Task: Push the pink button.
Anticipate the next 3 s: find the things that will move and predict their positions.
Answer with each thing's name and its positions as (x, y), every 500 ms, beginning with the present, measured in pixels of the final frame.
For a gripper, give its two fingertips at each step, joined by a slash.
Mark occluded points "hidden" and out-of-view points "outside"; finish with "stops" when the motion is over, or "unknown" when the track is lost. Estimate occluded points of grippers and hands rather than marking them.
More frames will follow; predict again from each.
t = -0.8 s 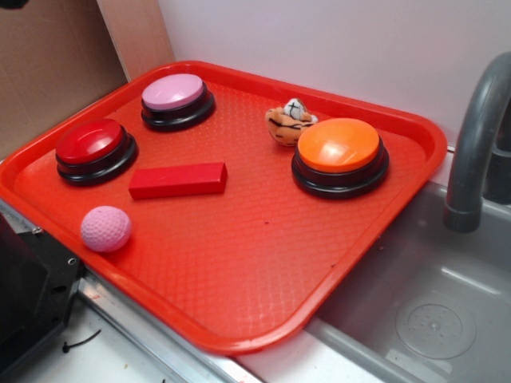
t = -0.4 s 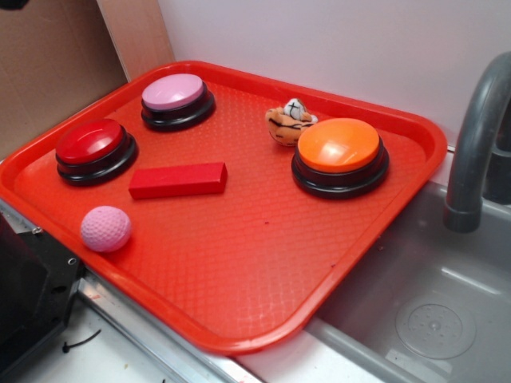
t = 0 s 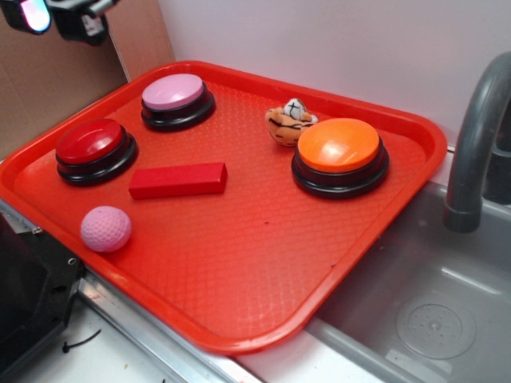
robot's right gripper: (69, 36)/(112, 46) (106, 49)/(156, 57) (128, 86)/(176, 87) (149, 97)/(195, 98) (143, 94)/(189, 96) (117, 71)/(165, 74) (98, 53)/(150, 57)

